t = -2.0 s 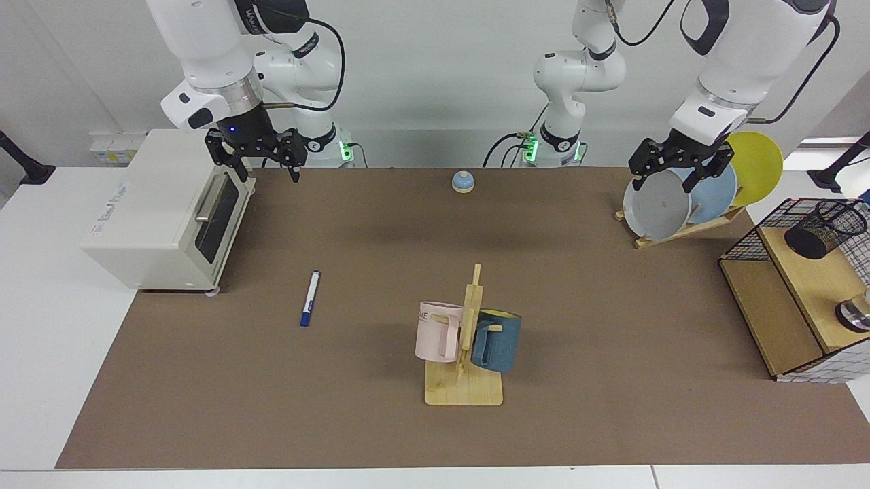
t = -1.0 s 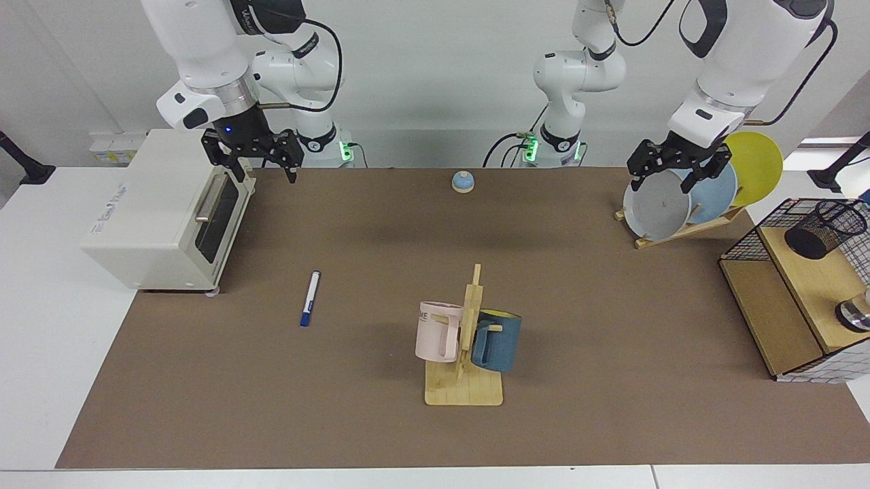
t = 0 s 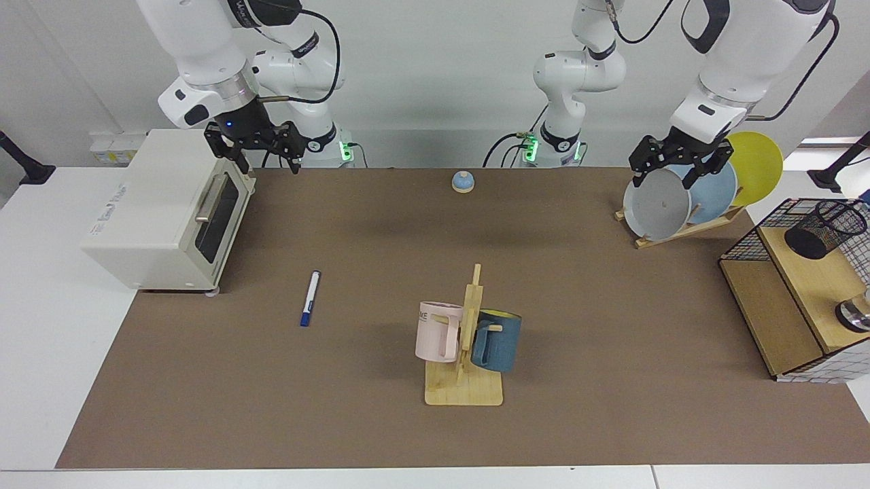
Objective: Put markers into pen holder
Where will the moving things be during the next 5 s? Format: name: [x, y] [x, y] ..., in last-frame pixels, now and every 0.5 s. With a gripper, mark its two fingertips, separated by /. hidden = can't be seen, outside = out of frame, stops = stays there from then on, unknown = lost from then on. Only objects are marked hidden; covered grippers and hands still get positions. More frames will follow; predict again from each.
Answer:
white marker with blue cap: [310, 299] [310, 299] [310, 299] [310, 299] [310, 299] [310, 299] [309, 299] [311, 302] [320, 297] [330, 281] [356, 233]
robot's left gripper: [637, 184]/[684, 186] [635, 181]/[682, 183] [632, 182]/[678, 183] [629, 183]/[674, 185] [628, 184]/[673, 186] [628, 184]/[673, 186] [628, 184]/[673, 186] [628, 184]/[673, 185] [628, 180]/[673, 182] [618, 174]/[665, 183] [590, 169]/[635, 189]
robot's right gripper: [249, 171]/[295, 171] [249, 205]/[295, 204] [260, 258]/[303, 258] [265, 288]/[306, 289] [281, 302]/[317, 304] [292, 308]/[317, 309] [298, 310]/[313, 311] [305, 313]/[312, 314] [317, 303]/[323, 304] [337, 258]/[344, 260] [363, 217]/[369, 219]

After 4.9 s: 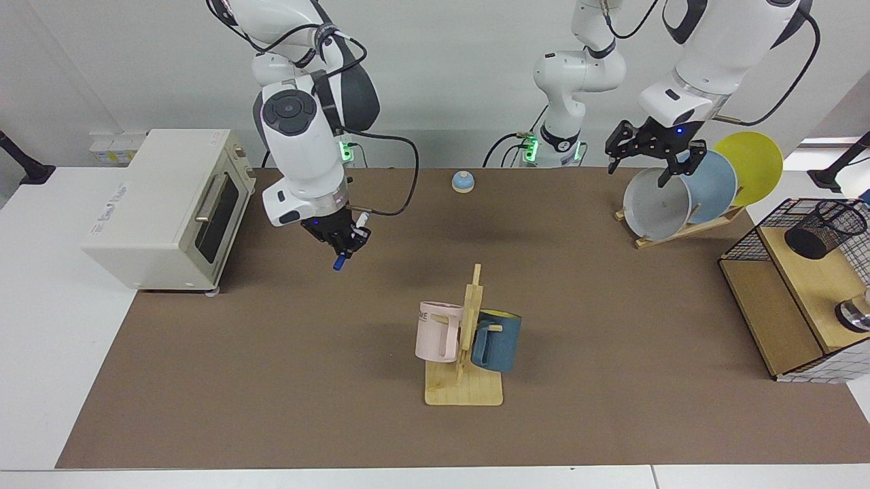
white marker with blue cap: [351, 240] [375, 206] [429, 179] [465, 175] [464, 178] [468, 179] [471, 178] [473, 180] [496, 191] [546, 206] [594, 212]
robot's left gripper: [597, 170]/[643, 188] [551, 161]/[592, 186] [530, 153]/[560, 187] [500, 145]/[525, 180] [485, 142]/[506, 178] [480, 151]/[494, 176] [490, 166]/[494, 173] [490, 168]/[494, 174] [511, 178]/[515, 184] [557, 192]/[563, 198] [637, 197]/[643, 202]
robot's right gripper: [358, 227]/[364, 230] [398, 196]/[403, 199] [426, 186]/[430, 190] [452, 184]/[455, 189] [453, 189]/[456, 194] [458, 188]/[461, 192] [460, 186]/[463, 191] [453, 178]/[468, 193] [391, 176]/[428, 187] [296, 189]/[344, 188] [268, 186]/[317, 189]

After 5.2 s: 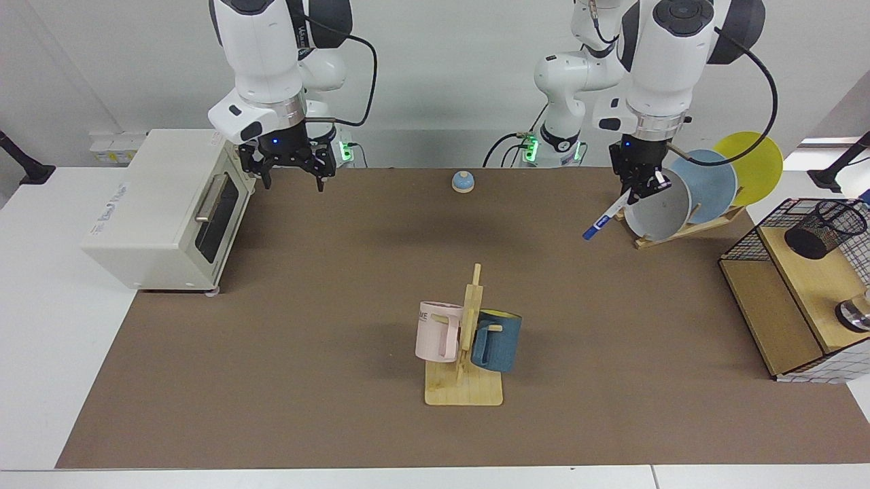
white marker with blue cap: [609, 213] [688, 212] [773, 203] [861, 196] [857, 201] [854, 206] [852, 208] [853, 207] [859, 203] [859, 205] [841, 223]
robot's left gripper: [664, 196]/[671, 201] [751, 186]/[758, 192] [858, 171]/[863, 177] outside outside outside outside outside outside outside outside
robot's right gripper: [267, 187]/[315, 190] [264, 188]/[312, 190] [254, 188]/[302, 192] [241, 189]/[288, 195] stops

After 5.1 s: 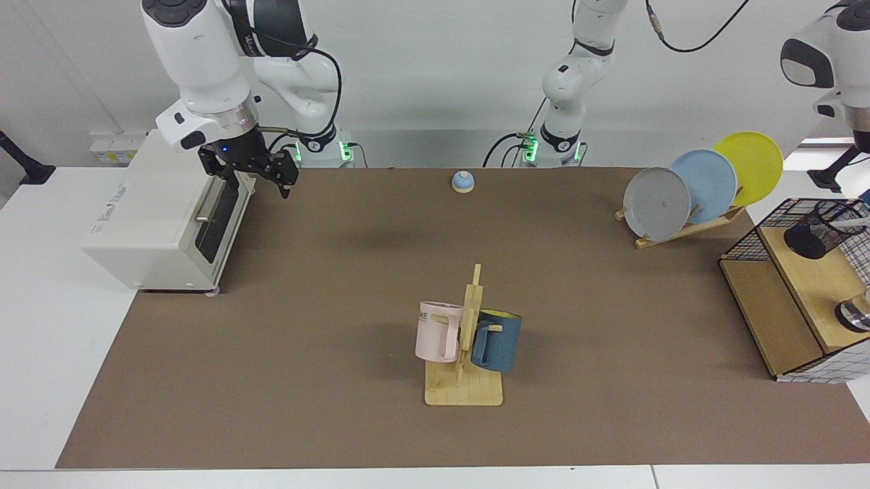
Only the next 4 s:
robot's left gripper: outside [800, 171]/[840, 199] [672, 183]/[724, 197] [623, 184]/[669, 184] [620, 177]/[667, 177] [614, 168]/[661, 169] [617, 163]/[665, 165] [630, 161]/[677, 162] [630, 161]/[676, 161]

